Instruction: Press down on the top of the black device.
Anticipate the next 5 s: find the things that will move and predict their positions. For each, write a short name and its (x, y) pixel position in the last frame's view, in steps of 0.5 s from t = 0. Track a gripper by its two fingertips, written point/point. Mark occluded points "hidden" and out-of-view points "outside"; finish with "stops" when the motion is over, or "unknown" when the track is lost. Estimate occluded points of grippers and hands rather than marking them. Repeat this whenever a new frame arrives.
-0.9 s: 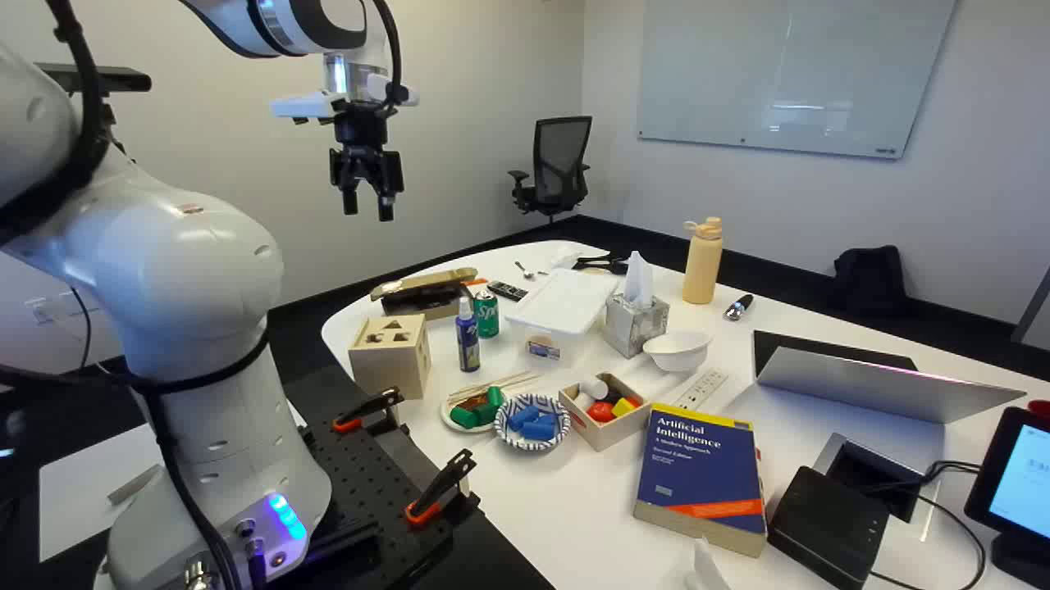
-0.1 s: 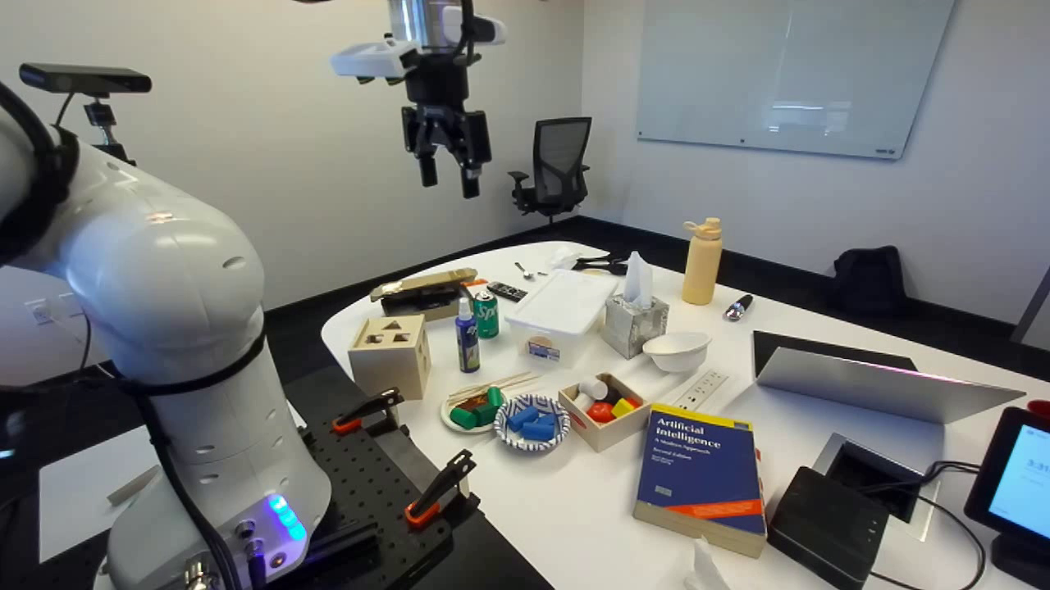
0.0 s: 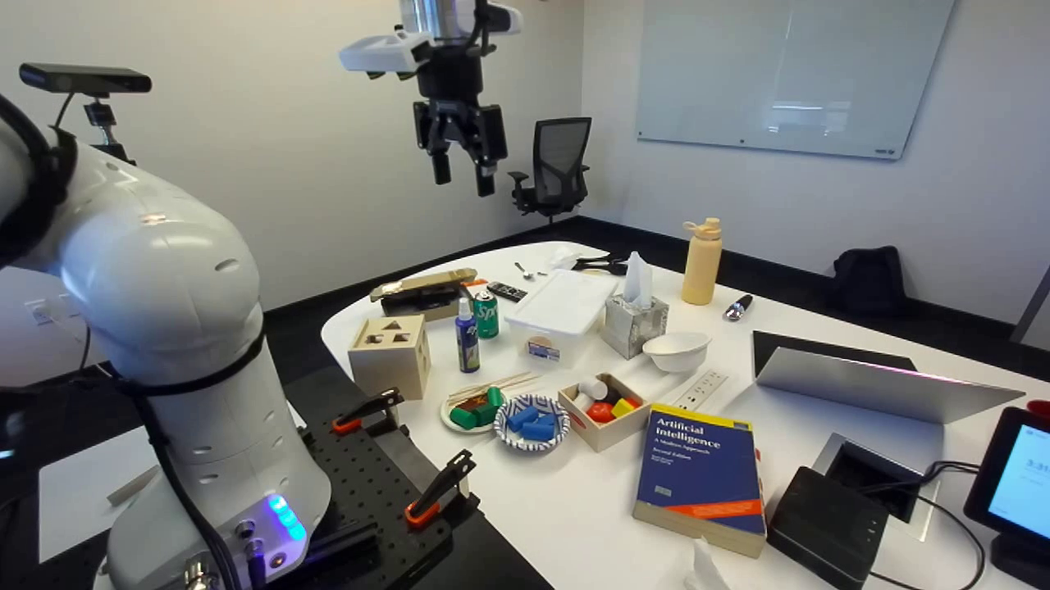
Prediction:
gripper: (489, 193)/(448, 182) (654, 223)/(585, 201) (678, 231)/(604, 208) (753, 272)/(674, 247) (799, 327)/(722, 300) (842, 427)/(766, 389) (859, 502)/(812, 474) (839, 483)/(836, 481) (809, 476)/(809, 476) (800, 478)/(799, 477) (799, 484)/(799, 484)

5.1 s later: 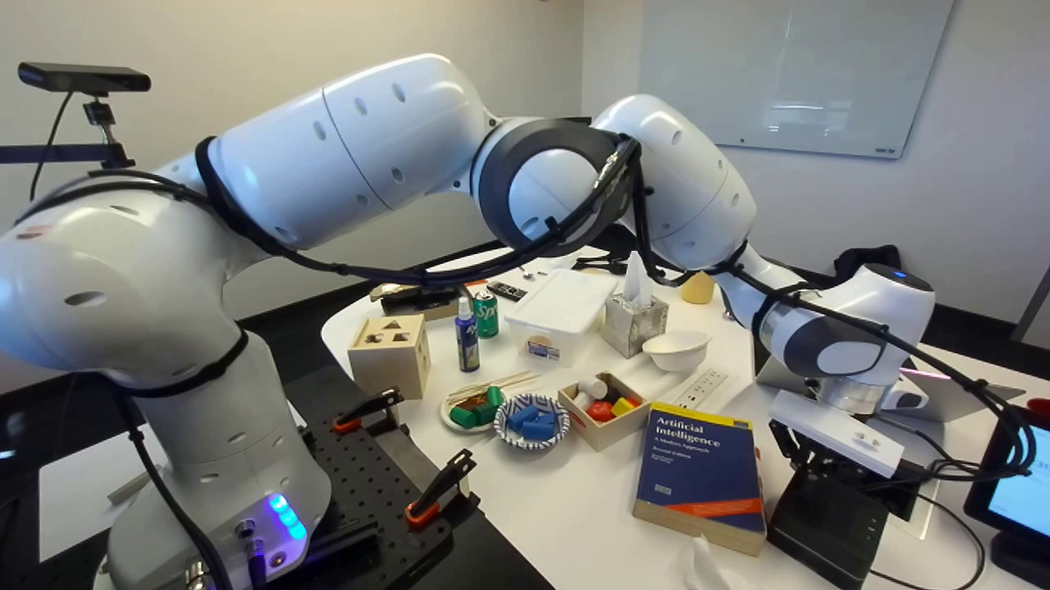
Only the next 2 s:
gripper: (799, 484)/(799, 484) (799, 484)/(798, 484) (802, 455)/(801, 455) (783, 383)/(771, 378) (705, 331)/(664, 316)

